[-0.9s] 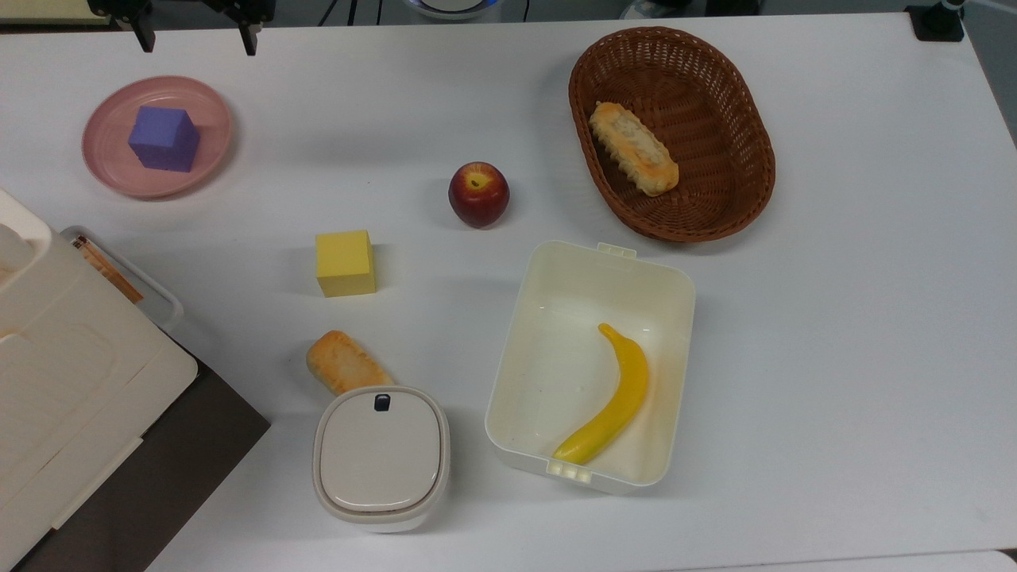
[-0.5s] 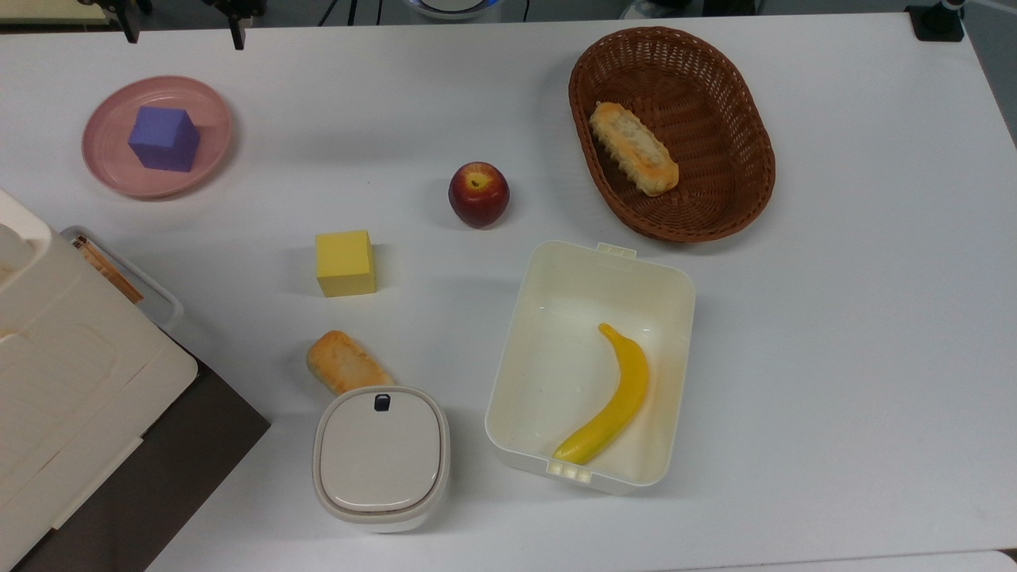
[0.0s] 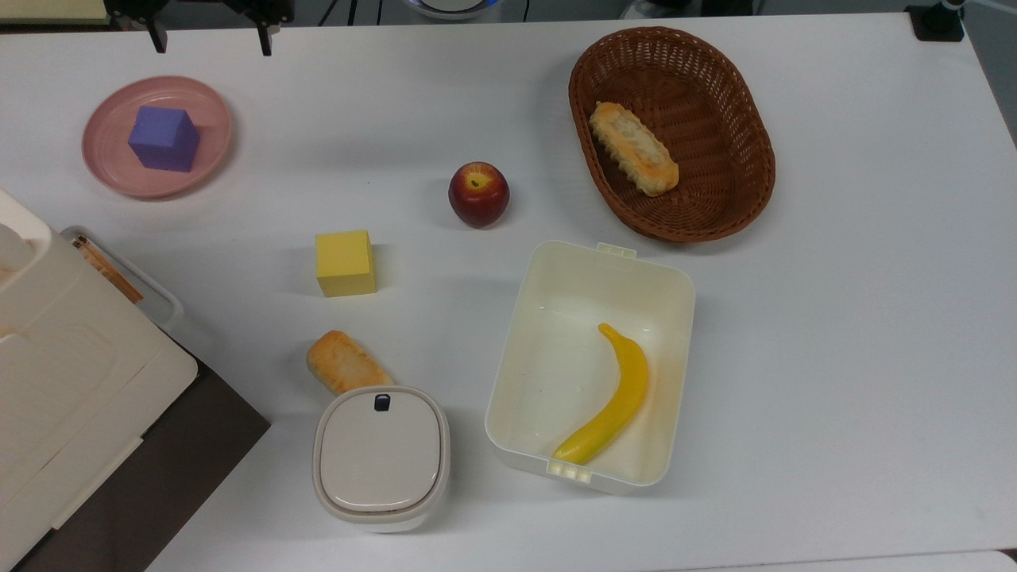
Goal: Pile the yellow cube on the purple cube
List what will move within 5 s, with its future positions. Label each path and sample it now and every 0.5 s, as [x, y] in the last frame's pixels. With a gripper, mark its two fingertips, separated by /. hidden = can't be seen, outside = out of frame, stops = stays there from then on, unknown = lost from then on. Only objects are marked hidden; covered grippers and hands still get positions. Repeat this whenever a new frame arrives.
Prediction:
yellow cube: [346, 262] [346, 262] [346, 262] [346, 262] [346, 262] [348, 264] [324, 253] [213, 157] [165, 97] [137, 79] [139, 105]
gripper: [166, 46]/[262, 50] [183, 56]/[275, 57] [254, 116]/[339, 109] [299, 182]/[375, 177] [307, 239]/[378, 240] [315, 257]/[376, 259] [302, 248]/[345, 251] [187, 143]/[237, 151] [127, 61]/[173, 65] [111, 68]/[153, 73] [119, 102]/[159, 107]

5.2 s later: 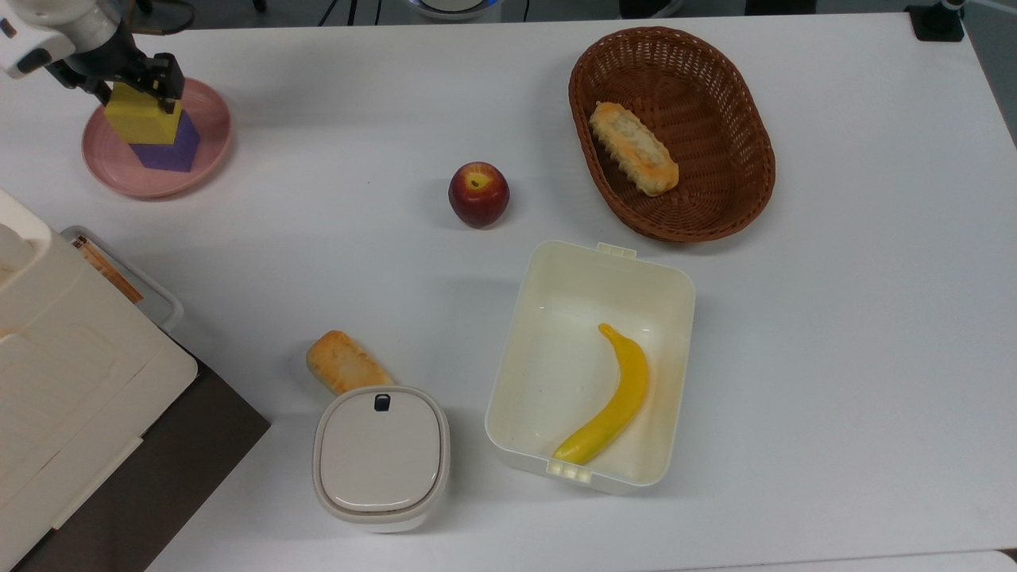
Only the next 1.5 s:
gripper: [114, 104]/[170, 110] [81, 76]/[160, 84] [160, 82]/[248, 86] [256, 76]/[348, 71]

